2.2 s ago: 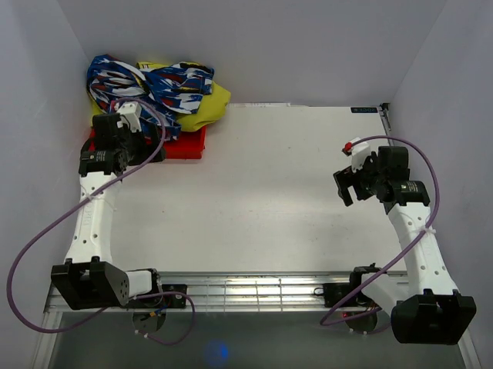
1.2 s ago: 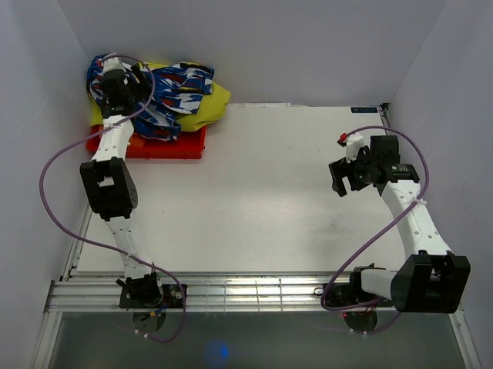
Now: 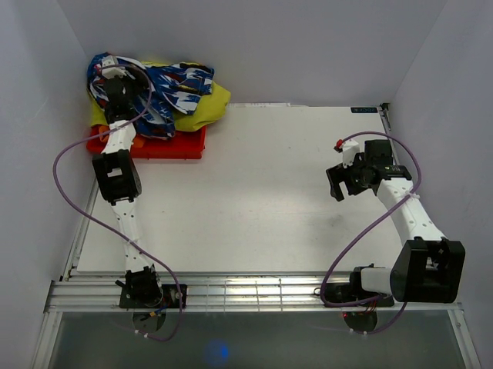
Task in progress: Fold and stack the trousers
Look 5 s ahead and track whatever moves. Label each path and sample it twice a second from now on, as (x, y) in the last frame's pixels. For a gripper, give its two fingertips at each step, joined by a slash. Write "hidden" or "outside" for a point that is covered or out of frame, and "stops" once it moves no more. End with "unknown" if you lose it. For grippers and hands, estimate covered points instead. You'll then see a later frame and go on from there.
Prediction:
blue patterned trousers: (149, 91) (151, 88) (170, 67) (226, 146) (258, 200) (257, 201) (257, 200) (264, 193) (274, 186) (273, 190) (271, 194)
robot's left gripper: (132, 77)/(146, 71) (140, 66)/(141, 66) (155, 27)/(156, 27) (256, 105)/(257, 106) (244, 174)/(256, 179) (202, 178)/(217, 186) (198, 204)/(214, 211) (208, 205)/(208, 206) (177, 182)/(177, 182) (145, 165)/(161, 175) (207, 143)/(216, 166)
robot's right gripper: (332, 193)/(353, 183) (331, 193)/(352, 183) (332, 186)/(353, 175) (332, 182)/(352, 169) (320, 197)/(337, 186) (279, 207)/(291, 201) (266, 212)/(277, 210) (275, 204)/(275, 204) (332, 189)/(333, 189) (353, 201)/(366, 196) (342, 206)/(356, 196)

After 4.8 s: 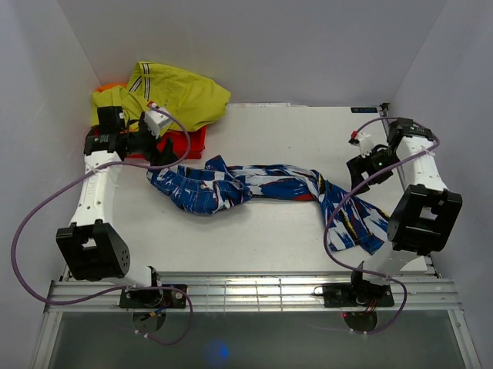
blue patterned trousers: (271, 194) (271, 194) (272, 194) (275, 195) (275, 202) (273, 215) (276, 218) (276, 218) (270, 215) (264, 212) (259, 207)
robot's left gripper: (165, 140)/(180, 158) (252, 173)/(252, 197) (244, 192)/(243, 203) (214, 179)/(214, 179) (164, 213)/(164, 213) (139, 211)/(139, 211) (154, 208)/(154, 208) (165, 197)/(165, 197) (149, 197)/(149, 197) (124, 199)/(124, 199) (120, 194)/(120, 194)
robot's right gripper: (352, 194)/(367, 185) (326, 219)/(340, 212) (336, 221)/(336, 221) (376, 210)/(376, 210) (407, 209)/(407, 209) (411, 205)/(415, 203) (399, 211)/(419, 196) (384, 253)/(396, 240) (400, 257)/(405, 241) (403, 254)/(405, 247) (416, 229)/(416, 229)

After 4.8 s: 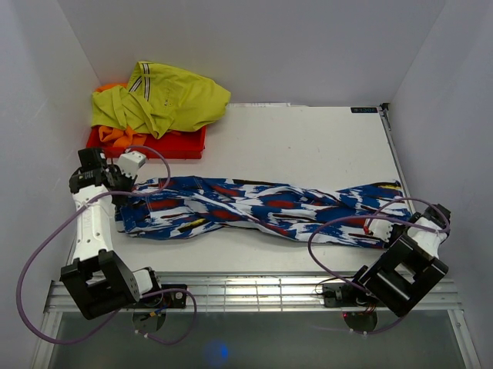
blue patterned trousers: (260, 211) (257, 203) (252, 194) (239, 183) (243, 187) (244, 188) (244, 188) (244, 188) (242, 188) (232, 191) (228, 192)
robot's left gripper: (125, 198)/(125, 198) (107, 185)/(107, 185) (101, 170)/(101, 170) (115, 159)/(115, 159) (94, 162)/(112, 163) (117, 212)/(134, 215) (106, 209)/(123, 207) (112, 200)/(128, 201) (116, 193)/(116, 193) (93, 181)/(93, 181) (121, 175)/(121, 175)
robot's right gripper: (401, 248)/(401, 248) (429, 212)/(429, 212) (421, 182)/(421, 182) (390, 157)/(390, 157) (390, 175)/(408, 160) (364, 245)/(376, 228) (363, 247)/(370, 236) (370, 232)/(370, 232) (378, 208)/(378, 208) (392, 199)/(392, 199) (362, 233)/(370, 212)

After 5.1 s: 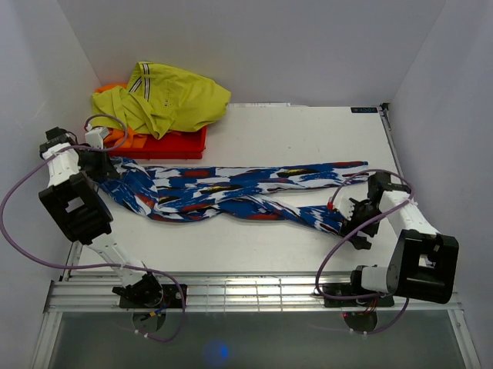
blue patterned trousers: (228, 192) (229, 192) (237, 193) (244, 193) (243, 194) (243, 194) (243, 194) (244, 195) (244, 195) (244, 194) (249, 198)
robot's left gripper: (120, 176)/(120, 176) (120, 176)/(120, 176) (111, 180)/(111, 180) (116, 165)/(116, 165) (126, 170)/(140, 168) (92, 186)/(107, 183) (110, 177)/(123, 181) (123, 183)/(123, 183) (121, 176)/(121, 176) (126, 173)/(128, 172) (122, 180)/(134, 177)
robot's right gripper: (356, 247)/(362, 226) (354, 230)/(354, 229) (377, 217)/(377, 217) (382, 195)/(382, 195) (368, 199)/(379, 187) (338, 216)/(344, 201) (274, 224)/(275, 207) (216, 236)/(215, 217) (211, 223)/(211, 223) (234, 177)/(234, 177) (242, 193)/(242, 193)

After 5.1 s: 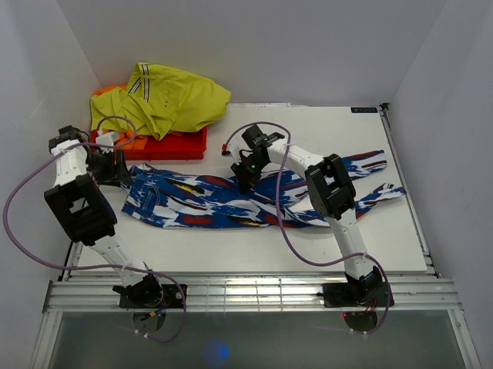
blue patterned trousers: (250, 199) (250, 199) (243, 200) (235, 201) (230, 213) (232, 214) (227, 212) (221, 209) stops
robot's left gripper: (120, 185)/(132, 183) (123, 206)/(134, 203) (133, 206)/(133, 206) (109, 219)/(109, 219) (102, 262)/(103, 261) (90, 201)/(103, 200) (144, 206)/(148, 204) (131, 177)/(141, 177) (232, 196)/(234, 214) (285, 235)/(280, 250) (285, 249)/(285, 249)
robot's right gripper: (241, 193)/(241, 193) (239, 192)/(246, 182) (250, 176)/(253, 172) (253, 170)/(255, 168) (256, 169)/(258, 167) (263, 172)/(266, 168) (317, 169)/(332, 154) (364, 209)/(374, 195) (357, 207)/(362, 191) (352, 203)/(357, 192) (357, 202)/(360, 196)

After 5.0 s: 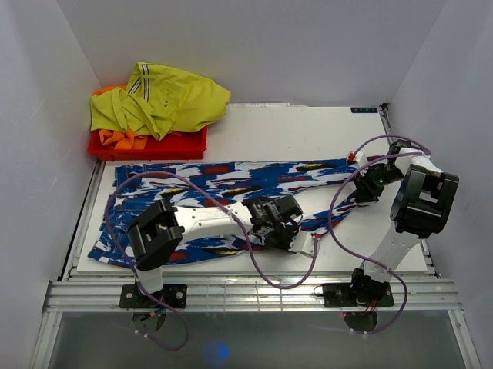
blue patterned trousers: (220, 209) (222, 218) (222, 217) (222, 217) (223, 216) (231, 219) (234, 217) stops
robot's left gripper: (284, 250)/(284, 250) (275, 217)/(275, 217) (255, 215)/(255, 215) (254, 215)/(254, 215) (254, 211)/(254, 211) (273, 222)/(273, 222) (265, 177)/(271, 190) (185, 186)/(194, 192) (155, 228)/(161, 230) (128, 232)/(139, 235) (179, 175)/(188, 186)
robot's right gripper: (356, 201)/(359, 196) (371, 188)/(381, 175) (353, 224)/(360, 208) (344, 209)/(350, 192) (365, 194)/(365, 194) (400, 204)/(400, 204) (396, 219)/(396, 219) (394, 212)/(406, 197) (365, 248)/(371, 239) (372, 254)/(379, 240) (364, 173)/(377, 157)

